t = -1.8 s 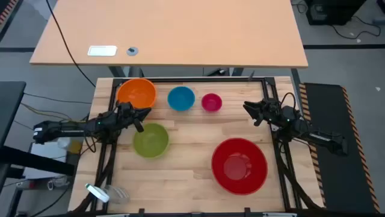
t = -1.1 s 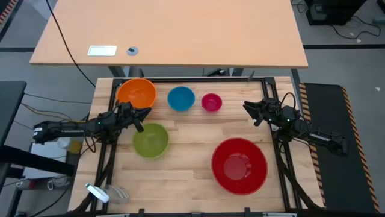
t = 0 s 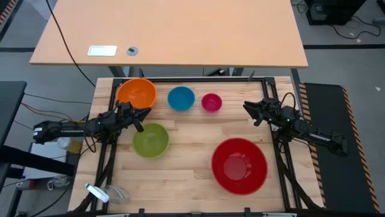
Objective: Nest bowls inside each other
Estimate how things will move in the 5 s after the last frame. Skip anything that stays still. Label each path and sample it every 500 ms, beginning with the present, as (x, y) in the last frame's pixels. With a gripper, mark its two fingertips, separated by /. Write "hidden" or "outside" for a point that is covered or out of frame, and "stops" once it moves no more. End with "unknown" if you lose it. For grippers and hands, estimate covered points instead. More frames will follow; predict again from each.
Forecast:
orange bowl: (137, 96) (137, 96) (137, 96) (137, 96) (137, 96) (137, 96) (137, 96) (139, 99) (147, 106) (152, 108) (151, 108)
robot's left gripper: (151, 109)/(151, 109) (150, 107)/(150, 107) (144, 99)/(144, 99) (141, 95)/(141, 95) (140, 89)/(140, 89) (135, 86)/(135, 86) (129, 98)/(134, 97) (139, 107)/(144, 108) (159, 111)/(164, 113) (160, 108)/(164, 110) (149, 103)/(153, 105)
robot's right gripper: (243, 105)/(244, 102) (243, 105)/(244, 102) (243, 105)/(244, 102) (250, 97)/(250, 95) (235, 102)/(236, 99) (200, 97)/(201, 93) (180, 97)/(182, 93) (177, 100)/(178, 96) (180, 100)/(182, 96) (174, 114)/(176, 110) (161, 115)/(163, 109)

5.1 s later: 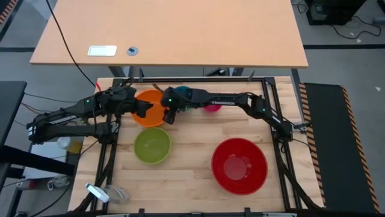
orange bowl: (151, 108) (151, 108) (151, 108) (152, 109) (155, 116) (158, 112) (173, 109) (193, 119) (212, 134) (230, 154) (239, 164)
green bowl: (153, 145) (153, 145) (153, 145) (153, 146) (153, 159) stops
robot's left gripper: (149, 103)/(153, 105) (149, 103)/(153, 105) (149, 103)/(153, 105) (150, 103)/(153, 105) (149, 103)/(152, 106) (146, 101)/(150, 104) (149, 94)/(153, 98) (153, 89)/(157, 91) (169, 101)/(172, 104) (177, 113)/(180, 116) (179, 115)/(182, 118)
robot's right gripper: (164, 112)/(167, 105) (170, 104)/(175, 99) (166, 104)/(172, 100) (169, 104)/(172, 102) (169, 103)/(170, 103) (170, 96)/(171, 96) (185, 89)/(185, 89) (206, 102)/(207, 102) (219, 108)/(219, 108) (235, 136)/(235, 136) (243, 141)/(243, 141)

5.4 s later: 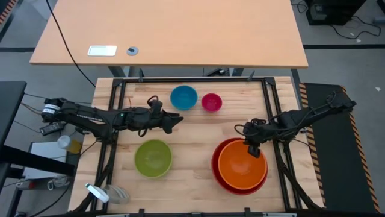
green bowl: (153, 159) (153, 159) (153, 159) (153, 159) (153, 159) (153, 159) (153, 159) (171, 151) (185, 132) (190, 117) (194, 110)
robot's left gripper: (179, 114)/(183, 117) (177, 109)/(181, 111) (176, 115)/(181, 118) (157, 142)/(160, 150) (150, 146)/(152, 155) (148, 136)/(151, 143) (145, 141)/(147, 146) (159, 142)/(160, 143) (172, 127)/(172, 127) (176, 117)/(176, 117) (181, 107)/(182, 107)
robot's right gripper: (243, 144)/(244, 142) (243, 145)/(246, 137) (243, 139)/(246, 131) (232, 138)/(236, 130) (233, 141)/(236, 132) (230, 140)/(232, 131) (228, 138)/(230, 129) (215, 141)/(218, 133) (201, 125)/(206, 118) (201, 111)/(207, 105) (204, 99)/(208, 95)

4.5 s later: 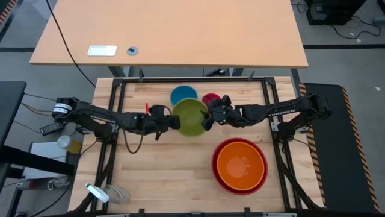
green bowl: (190, 117) (194, 110) (197, 110) (203, 119) (220, 134) (235, 156) (239, 164) (240, 166) stops
robot's left gripper: (176, 117)/(176, 117) (181, 107)/(182, 107) (181, 107)/(184, 107) (183, 105)/(189, 107) (182, 100)/(188, 103) (182, 99)/(187, 102) (182, 100)/(188, 103) (184, 102)/(189, 106) (184, 103)/(189, 106) (172, 107)/(179, 107) (169, 103)/(176, 101)
robot's right gripper: (201, 111)/(207, 105) (204, 99)/(208, 95) (205, 97)/(207, 96) (207, 102)/(208, 101) (219, 113)/(220, 112) (230, 140)/(230, 138) (235, 146)/(235, 145) (238, 154)/(239, 150) (243, 145)/(245, 139) (237, 138)/(240, 131) (229, 137)/(232, 131)

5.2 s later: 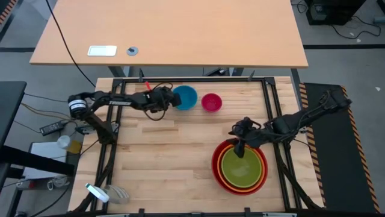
blue bowl: (183, 98) (184, 99) (186, 104) (193, 108) (199, 106) (202, 105) (207, 110) (218, 123) (236, 148) (242, 165) (240, 166)
robot's left gripper: (170, 104)/(177, 102) (172, 104)/(174, 103) (174, 104)/(175, 104) (181, 109)/(181, 109) (186, 103)/(187, 103) (188, 103)/(190, 103) (190, 103)/(196, 105) (197, 103)/(203, 107) (199, 102)/(204, 106) stops
robot's right gripper: (226, 140)/(229, 134) (220, 147)/(222, 141) (219, 142)/(222, 136) (212, 118)/(216, 113) (210, 106)/(214, 101) (212, 99)/(214, 97) (214, 100)/(214, 100) (224, 110)/(224, 109) (236, 134)/(236, 133) (240, 149)/(240, 149) (239, 155)/(239, 152)

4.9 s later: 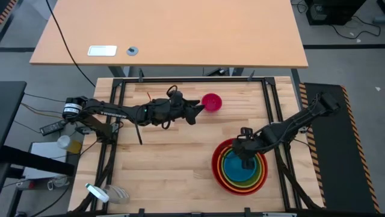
small pink bowl: (211, 102) (211, 102) (211, 102) (211, 102) (211, 102) (212, 104) (215, 107) (221, 121) (236, 154) (238, 161) (239, 166)
robot's left gripper: (200, 101)/(204, 105) (200, 101)/(204, 105) (202, 102)/(206, 106) (201, 105)/(205, 109) (200, 116)/(204, 120) (200, 117)/(205, 122) (201, 117)/(205, 122) (200, 112)/(205, 117) (200, 110)/(205, 114) (201, 111)/(205, 115) (203, 116)/(206, 120)
robot's right gripper: (238, 152)/(238, 151) (244, 158)/(244, 150) (238, 136)/(242, 125) (218, 111)/(225, 106) (218, 103)/(225, 100) (216, 104)/(220, 102) (221, 102)/(221, 102) (222, 112)/(222, 112) (232, 143)/(232, 143) (238, 155)/(238, 154) (243, 155)/(243, 148)

